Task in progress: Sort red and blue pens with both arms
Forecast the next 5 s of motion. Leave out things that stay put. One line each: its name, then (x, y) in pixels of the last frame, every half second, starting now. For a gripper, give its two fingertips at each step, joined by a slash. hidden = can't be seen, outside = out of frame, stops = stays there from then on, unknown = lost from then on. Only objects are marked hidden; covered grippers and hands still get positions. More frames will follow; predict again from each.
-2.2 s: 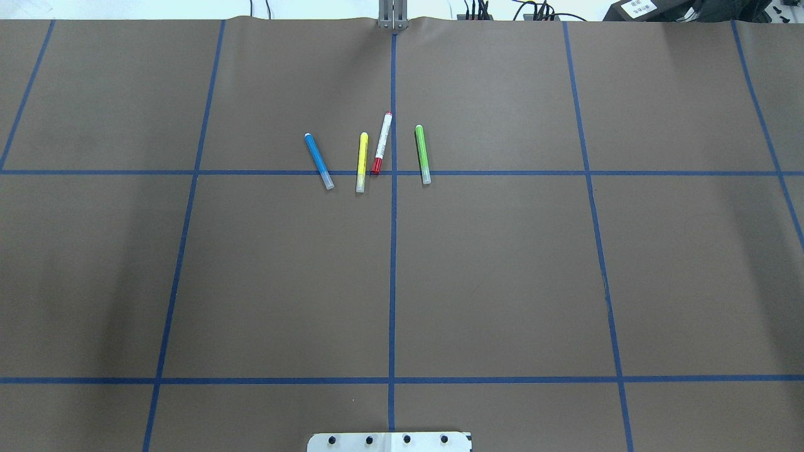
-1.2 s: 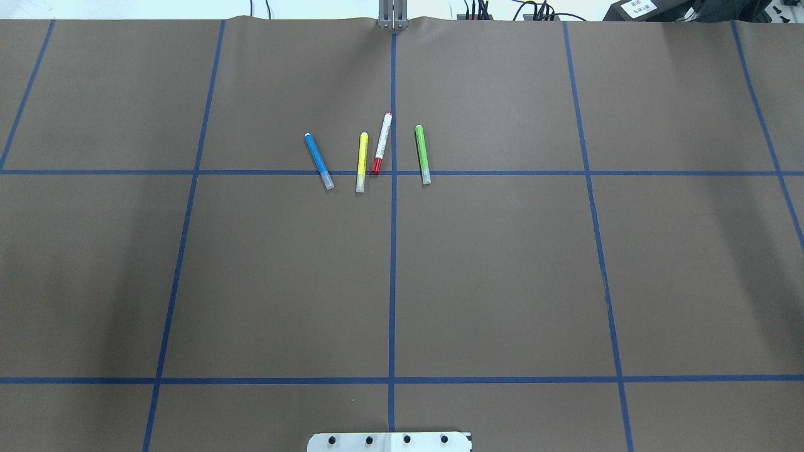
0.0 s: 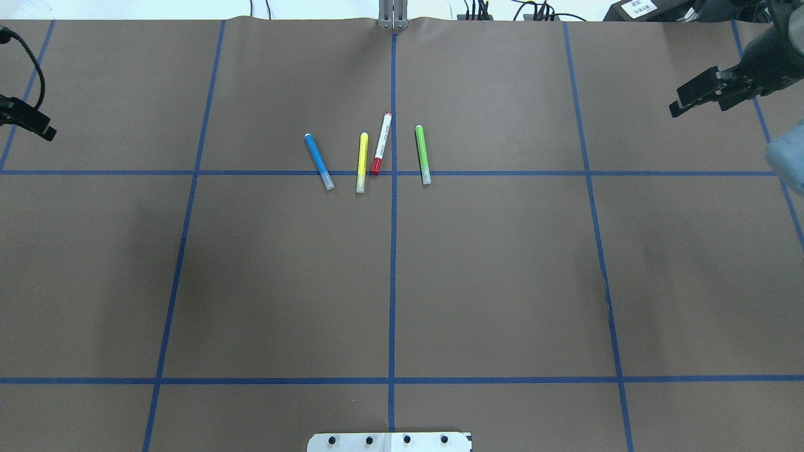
robot's left gripper: (5, 122)/(50, 137) (61, 103)/(106, 120) (71, 97)/(115, 115) stops
robot's right gripper: (668, 115)/(713, 110) (555, 133)/(598, 126) (433, 135)/(477, 122) (333, 144)/(377, 127) (308, 164)/(347, 147) (308, 179)/(344, 164) (309, 181)/(340, 168) (309, 181)/(334, 171) (312, 181)/(332, 173) (314, 185)/(331, 178) (317, 185)/(328, 181)

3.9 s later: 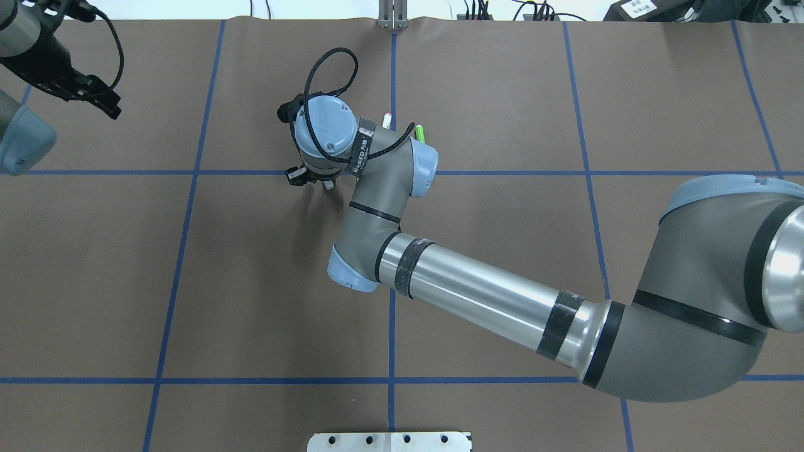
blue pen: (319, 162) (319, 162) (319, 162) (318, 150) (335, 105) (427, 54) (499, 40) (513, 45) stops
robot's left gripper: (72, 98)/(116, 116) (72, 98)/(116, 116) (72, 99)/(116, 116) (72, 98)/(117, 115) (111, 90)/(156, 104) (222, 92)/(266, 99) (328, 105)/(370, 109) (367, 137)/(403, 141) (371, 148)/(400, 152) (374, 156)/(397, 160) (374, 158)/(394, 161)
robot's right gripper: (312, 181)/(332, 173) (313, 185)/(331, 177) (317, 186)/(329, 181) (313, 174)/(321, 172) (328, 130)/(336, 128) (422, 80)/(430, 79) (493, 67)/(501, 67) (506, 70)/(514, 70) stops

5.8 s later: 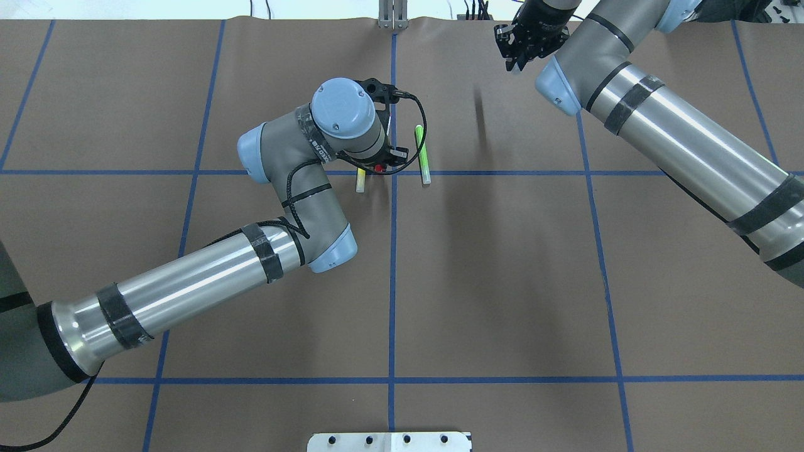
blue pen: (514, 45) (530, 46) (546, 48) (631, 34) (730, 18) hidden hidden hidden hidden hidden hidden
white pen with red cap: (382, 144) (381, 132) (380, 120) (299, 96) (203, 70) hidden hidden hidden hidden hidden hidden
robot's left gripper: (375, 161)/(385, 162) (376, 160)/(384, 161) (380, 139)/(389, 139) (308, 117)/(317, 115) (204, 90)/(213, 86) (59, 125)/(68, 123) outside outside outside outside outside
robot's right gripper: (506, 72)/(514, 72) (507, 71)/(515, 71) (529, 71)/(537, 71) (601, 66)/(609, 67) (723, 39)/(732, 40) outside outside outside outside outside outside

